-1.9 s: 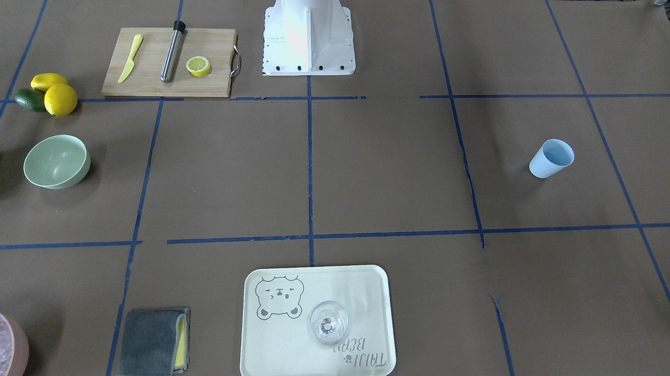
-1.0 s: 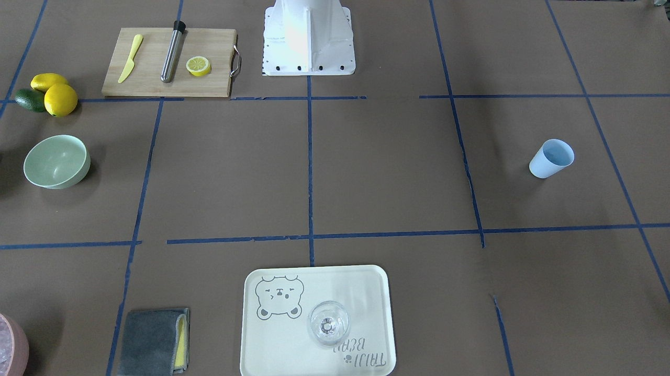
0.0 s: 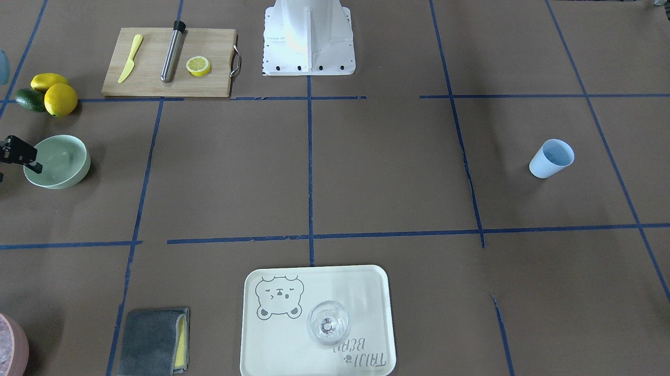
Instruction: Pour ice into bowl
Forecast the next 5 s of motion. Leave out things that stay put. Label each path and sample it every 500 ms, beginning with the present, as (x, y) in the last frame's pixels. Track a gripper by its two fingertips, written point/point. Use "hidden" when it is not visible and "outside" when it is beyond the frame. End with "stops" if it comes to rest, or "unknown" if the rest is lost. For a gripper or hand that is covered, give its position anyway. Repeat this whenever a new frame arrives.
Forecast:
green bowl: (57, 162) (90, 164) (124, 166) (165, 167) (250, 167) (336, 166) (399, 166) stops
robot's right gripper: (40, 171)/(2, 179) (36, 174)/(26, 176) (49, 170)/(47, 171) (150, 176)/(149, 176) (294, 165)/(292, 165) (369, 164)/(367, 164) (375, 163)/(370, 163) (353, 180)/(319, 181) (199, 204)/(156, 213) (9, 189)/outside outside

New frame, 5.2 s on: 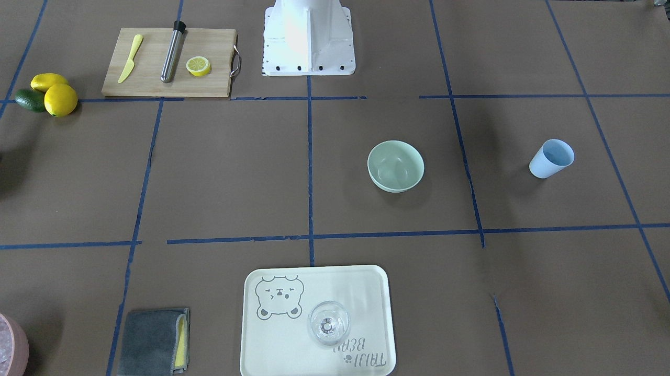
robot's left gripper: outside (666, 180)/(622, 164) (597, 157)/(560, 147) (586, 145)/(550, 139) (569, 141)/(535, 138) (567, 147)/(534, 146) (571, 157)/(538, 158) (570, 166)/(538, 167) (567, 170)/(535, 172) (563, 173)/(533, 175) (561, 174)/(533, 175)

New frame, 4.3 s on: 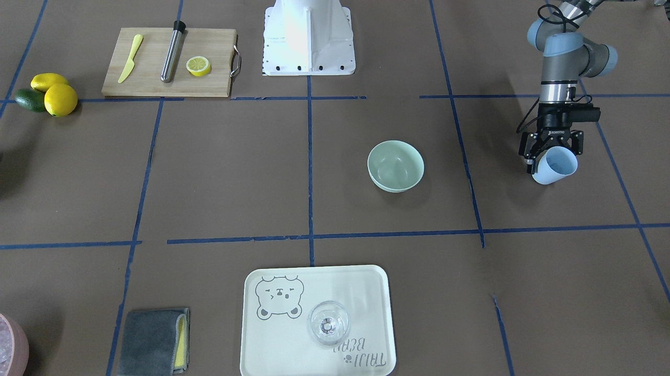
light blue cup: (555, 165) (551, 162) (547, 160) (542, 157) (531, 155) (521, 153) (495, 157) (466, 162) (448, 163) (439, 163) (432, 162)
robot's left gripper: (564, 173)/(532, 174) (562, 174)/(533, 175) (558, 175)/(535, 175) (547, 168)/(522, 165) (534, 164)/(507, 159) (534, 166)/(504, 161) (509, 179)/(480, 175) (487, 176)/(464, 176) (457, 173)/(442, 174) (452, 171)/(445, 173) (439, 170)/(441, 173)

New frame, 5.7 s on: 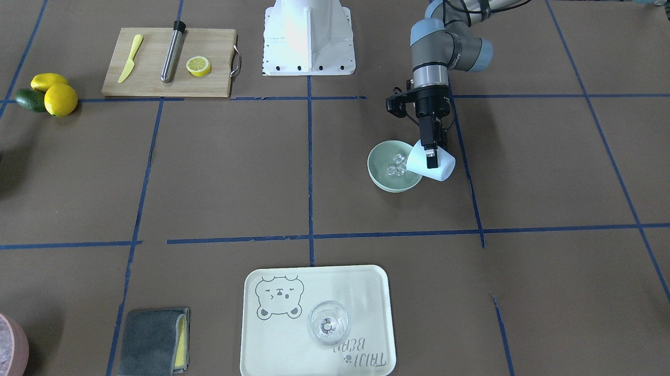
light blue cup: (431, 161) (430, 161) (431, 159) (429, 143) (432, 135) (436, 128) (472, 133) (536, 148) (554, 155) (556, 158) (557, 160)
robot's left gripper: (436, 169)/(443, 172) (434, 168)/(444, 171) (435, 165)/(444, 169) (439, 153)/(433, 159) (434, 138)/(413, 134) (434, 138)/(408, 125) (483, 148)/(457, 138) (550, 161)/(523, 156) (563, 168)/(537, 166) stops

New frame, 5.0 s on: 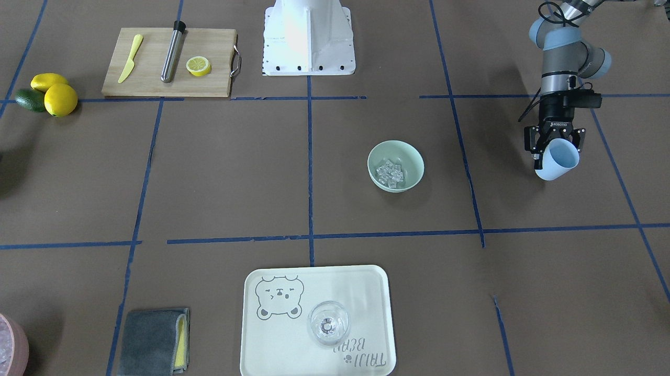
robot's left gripper: (564, 171)/(540, 170) (568, 167)/(535, 166) (572, 162)/(537, 159) (596, 161)/(557, 157) (642, 162)/(596, 154) outside outside outside outside stops
robot's right gripper: outside outside outside outside outside (32, 137)/outside (129, 131)/(88, 147) (238, 121)/(199, 133) (330, 136)/(293, 143) (380, 164)/(347, 169) (383, 172)/(361, 175)

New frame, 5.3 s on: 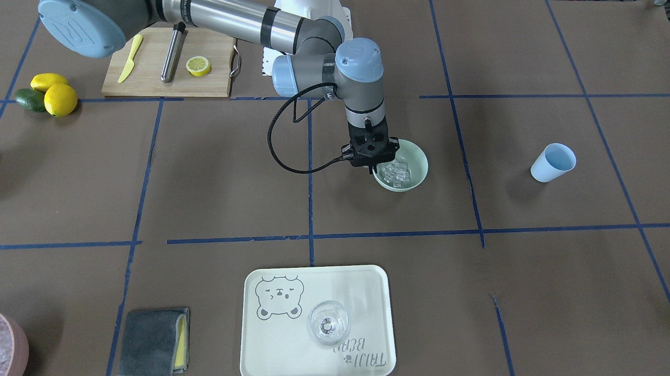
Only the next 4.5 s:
green bowl: (400, 165) (325, 173) (249, 181) (146, 172) (85, 166) (74, 166) stops
ice cubes: (396, 172) (326, 180) (256, 188) (157, 178) (97, 170) (86, 170) stops
robot's right gripper: (374, 172)/(372, 173) (348, 181)/(347, 181) (243, 196)/(241, 196) (104, 188)/(102, 189) (57, 178)/(55, 179) (51, 181)/(49, 182) (34, 180)/(16, 187) outside outside outside

